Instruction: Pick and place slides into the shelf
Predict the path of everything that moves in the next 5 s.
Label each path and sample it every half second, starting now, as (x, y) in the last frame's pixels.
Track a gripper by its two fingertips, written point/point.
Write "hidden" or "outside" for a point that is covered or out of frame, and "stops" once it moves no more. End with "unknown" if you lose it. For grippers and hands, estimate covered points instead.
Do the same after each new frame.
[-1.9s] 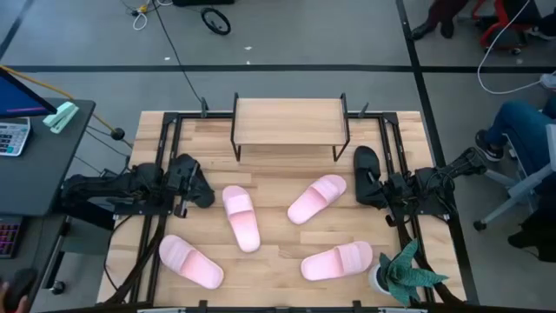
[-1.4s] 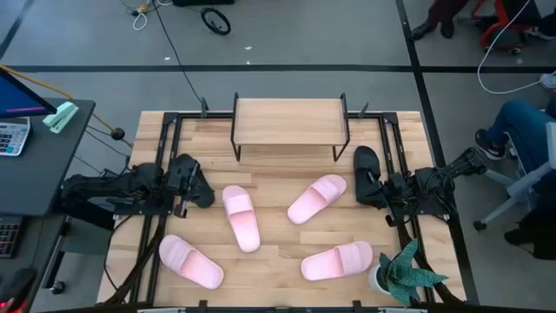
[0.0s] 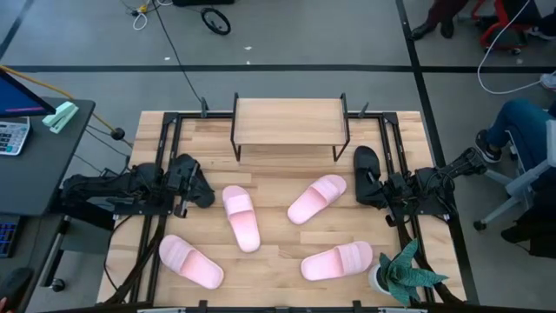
robot's left gripper: (214, 192)/(214, 194) (214, 192)/(214, 194) (214, 192)/(214, 194) (214, 191)/(213, 194) (206, 183)/(206, 184) (200, 175)/(200, 176) (206, 165)/(206, 170) stops
robot's right gripper: (357, 201)/(357, 200) (357, 201)/(357, 200) (357, 201)/(357, 200) (357, 201)/(357, 199) (372, 188)/(372, 187) (360, 191)/(360, 189) (323, 197)/(323, 196) (348, 191)/(349, 184) (369, 188)/(371, 181) (360, 186)/(363, 179) (364, 173)/(368, 168)

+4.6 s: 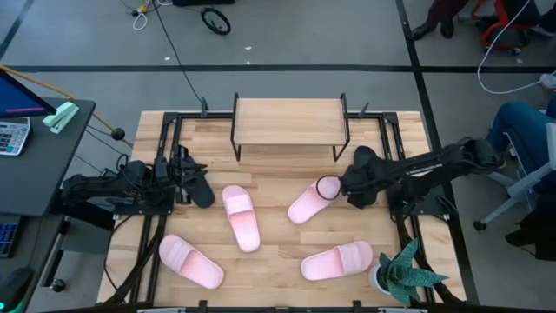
black slide sandal: (367, 175) (366, 172) (365, 172) (365, 171) (366, 168) (365, 167) (346, 187) (327, 186) (332, 129) (330, 107) (328, 115)
robot's right gripper: (360, 183)/(364, 177) (365, 172)/(369, 167) (357, 172)/(361, 166) (368, 164)/(373, 159) (373, 161)/(378, 157) (374, 161)/(374, 161) (354, 179)/(355, 179) (332, 167)/(333, 166) (336, 114)/(336, 114) (337, 100)/(337, 100) (335, 104)/(335, 104)

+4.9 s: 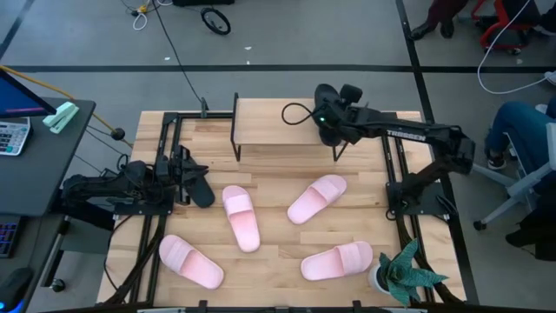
robot's left gripper: (208, 167)/(208, 171) (208, 167)/(208, 171) (208, 168)/(208, 170) (208, 168)/(208, 170) (208, 168)/(208, 170) (208, 168)/(208, 170) (200, 150)/(201, 153) (207, 158)/(208, 162) (201, 165)/(206, 175) (183, 171)/(189, 179) (185, 168)/(191, 178)
robot's right gripper: (335, 104)/(335, 104) (337, 104)/(337, 104) (337, 105)/(338, 103) (334, 108)/(337, 102) (334, 110)/(337, 104) (333, 116)/(338, 110) (312, 163)/(314, 156) (303, 174)/(305, 167) (302, 179)/(303, 172) (314, 182)/(315, 176) (314, 182)/(315, 176)

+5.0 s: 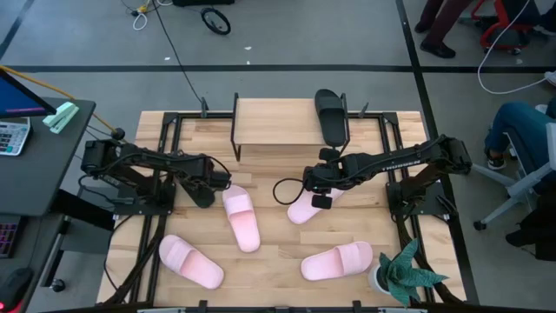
black slide sandal: (195, 181) (192, 176) (208, 181) (225, 165) (275, 124) (292, 105) (297, 111) (297, 116) stops
robot's left gripper: (185, 168)/(191, 178) (186, 164)/(189, 169) (196, 166)/(196, 166) (220, 152)/(220, 152) (272, 103)/(272, 103) (286, 88)/(286, 89) (291, 99)/(292, 99) (293, 103)/(294, 105) (299, 102)/(303, 107) (281, 105)/(283, 107) (273, 108)/(274, 109)
robot's right gripper: (314, 182)/(315, 176) (314, 182)/(315, 176) (319, 185)/(320, 178) (333, 189)/(336, 182) (341, 158)/(346, 152) stops

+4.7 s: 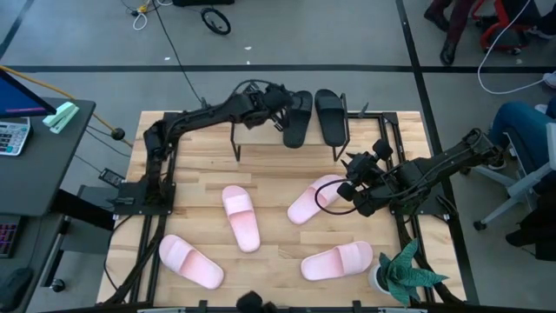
robot's left gripper: (272, 103)/(272, 103) (279, 110)/(279, 110) (290, 116)/(290, 116) (289, 114)/(290, 115) (280, 122)/(280, 124) (270, 189)/(269, 189) (300, 209)/(297, 213) (316, 196)/(312, 206) (327, 194)/(324, 204) (323, 184)/(321, 192) (322, 182)/(321, 187)

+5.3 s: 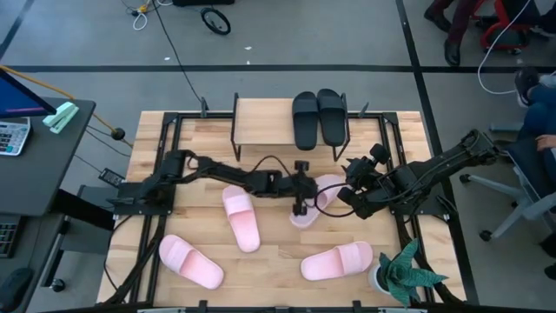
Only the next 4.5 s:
pink slide sandal: (316, 201) (273, 172) (253, 120) (254, 112) (251, 116) stops
robot's left gripper: (317, 187)/(317, 188) (270, 160)/(270, 160) (247, 106)/(247, 106) (249, 99)/(249, 100) (243, 103)/(244, 106) (242, 99)/(244, 104) (241, 98)/(244, 103) (245, 107)/(249, 116) (239, 105)/(244, 114) (241, 121)/(245, 130)
robot's right gripper: (342, 165)/(346, 159) (342, 164)/(347, 158) (342, 164)/(347, 158) (342, 164)/(347, 158) (342, 164)/(347, 158) (342, 164)/(347, 158) (342, 164)/(347, 158) (342, 164)/(347, 158) (340, 172)/(345, 167) (330, 206)/(333, 200)

